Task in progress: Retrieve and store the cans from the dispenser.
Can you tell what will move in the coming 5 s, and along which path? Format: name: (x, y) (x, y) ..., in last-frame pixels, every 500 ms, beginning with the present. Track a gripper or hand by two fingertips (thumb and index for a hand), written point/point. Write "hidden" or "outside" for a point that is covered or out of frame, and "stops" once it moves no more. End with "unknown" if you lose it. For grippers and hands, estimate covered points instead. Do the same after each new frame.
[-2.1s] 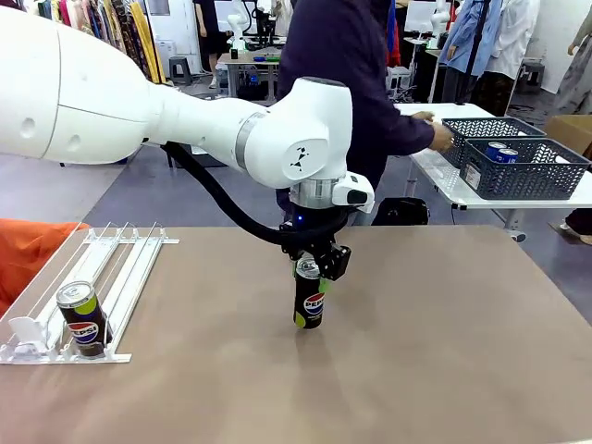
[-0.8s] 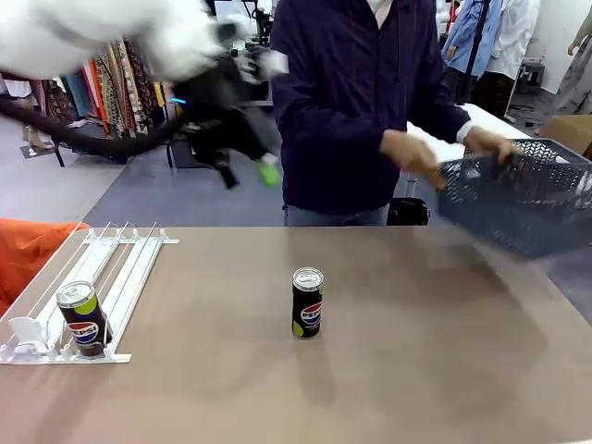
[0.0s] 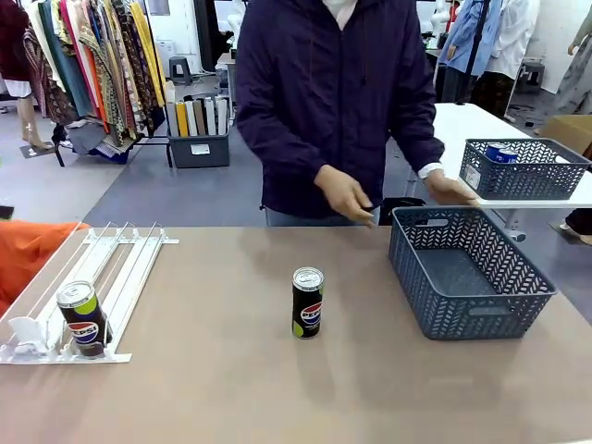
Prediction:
black Pepsi can: (308, 302) (308, 302) (308, 302) (308, 302) (308, 302) (330, 294) (383, 271) (437, 249) (459, 240) stops
black Pepsi can: (84, 319) (84, 319) (84, 319) (84, 319) (84, 319) (84, 319) (84, 319) (84, 319) (82, 314) (78, 305) (74, 296)
hand on the left: (371, 205)/(374, 220) (262, 235)/(256, 245) (250, 235)/(244, 246) (281, 253)/(270, 265) (312, 271)/(295, 284) (352, 272)/(335, 285) (407, 247)/(394, 261) (461, 223)/(454, 237) (444, 218)/(438, 232) (378, 227)/(372, 240) (313, 236)/(306, 247)
hand on the right: (465, 200)/(480, 205) (372, 228)/(379, 239) (367, 228)/(375, 240) (372, 226)/(379, 237) (377, 223)/(383, 234) (380, 222)/(386, 232) outside outside outside outside (429, 220)/(435, 227)
robot's left gripper: outside/(12, 210) (19, 155)/(24, 200) (16, 157)/(21, 202) (41, 208)/(15, 232) (58, 259)/(4, 256) (71, 268)/(19, 267) (100, 298)/(49, 302) (113, 308)/(63, 311) (111, 311)/(62, 314) (102, 314)/(68, 316) (96, 299)/(62, 300)

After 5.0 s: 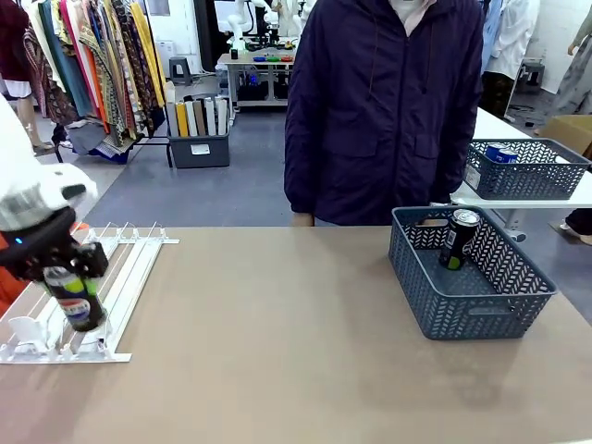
black Pepsi can: (74, 296) (44, 252) (57, 239) (164, 238) (266, 265) (289, 280) (290, 284) (291, 287) (291, 288) (314, 270) (391, 210)
hand on the left: (313, 236)/(306, 247) (307, 231)/(301, 243) (295, 229)/(290, 242) (282, 231)/(276, 244) (277, 232)/(271, 244) (277, 232)/(271, 244) (279, 232)/(273, 244) (281, 231)/(275, 244) (295, 240)/(282, 250) (326, 237)/(311, 255) (397, 179)/(392, 202)
hand on the right: (429, 220)/(435, 227) (421, 221)/(429, 227) (411, 222)/(417, 229) (387, 224)/(393, 234) (382, 225)/(388, 235) (383, 225)/(389, 235) (383, 225)/(389, 235) (383, 225)/(389, 235) (382, 224)/(389, 234) (383, 222)/(390, 232) (395, 221)/(402, 231)
robot's left gripper: (96, 299)/(62, 300) (44, 221)/(3, 219) (47, 229)/(7, 227) (127, 227)/(93, 223) (294, 267)/(269, 256) (306, 285)/(282, 273) (311, 282)/(278, 267) (312, 269)/(276, 253) (265, 213)/(226, 207) (96, 173)/(72, 203) (25, 185)/(23, 226)

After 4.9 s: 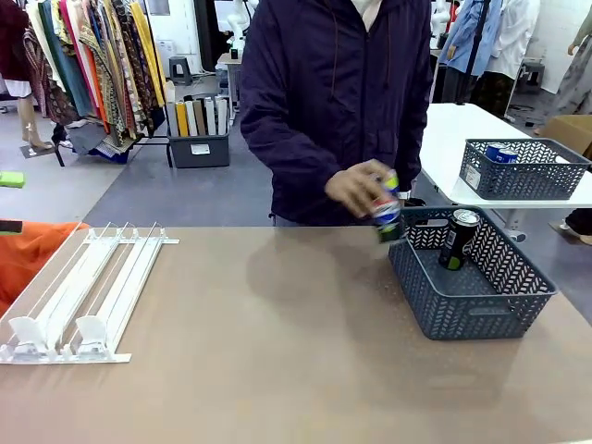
black Pepsi can: (459, 240) (459, 240) (459, 240) (459, 240) (459, 240) (459, 240) (459, 240) (451, 220) (455, 161) (462, 93) (452, 124)
black Pepsi can: (386, 205) (411, 228) (426, 241) (426, 241) (426, 241) (426, 241) (426, 241) (425, 225) (445, 167) (470, 99) hidden
dark grey plastic basket: (468, 273) (468, 273) (468, 273) (468, 273) (468, 273) (468, 273) (468, 273) (471, 252) (484, 181) (500, 98) (480, 129)
hand on the left: (390, 173)/(386, 197) (422, 204)/(415, 222) (396, 221)/(388, 235) (321, 222)/(315, 234) (316, 226)/(310, 239) (371, 210)/(368, 225) (399, 216)/(397, 240) (402, 204)/(409, 232) (441, 152)/(447, 173) (488, 92)/(491, 103) (474, 117)/(478, 128)
hand on the right: (393, 221)/(400, 231) (404, 221)/(411, 231) (415, 221)/(422, 230) (423, 222)/(430, 230) (429, 221)/(436, 230) (468, 205)/(477, 214) (475, 213)/(492, 217) (457, 193)/(475, 198) (449, 140)/(465, 140) (444, 81)/(457, 74) outside
robot's left gripper: (24, 183)/(23, 225) (37, 186)/(29, 225) stops

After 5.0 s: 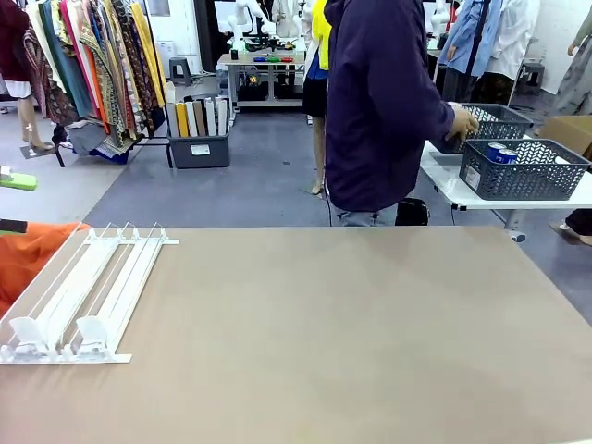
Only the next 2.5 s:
black Pepsi can: (452, 124) (456, 136) stops
dark grey plastic basket: (480, 129) (483, 140) stops
hand on the left: (474, 117)/(478, 128) (460, 134)/(461, 144) (366, 201)/(361, 211) (280, 228)/(274, 239) (252, 232)/(246, 244) outside
hand on the right: outside (428, 117)/(438, 114) (405, 186)/(413, 187) (382, 220)/(391, 223) (366, 227)/(374, 236) (365, 228)/(373, 238)

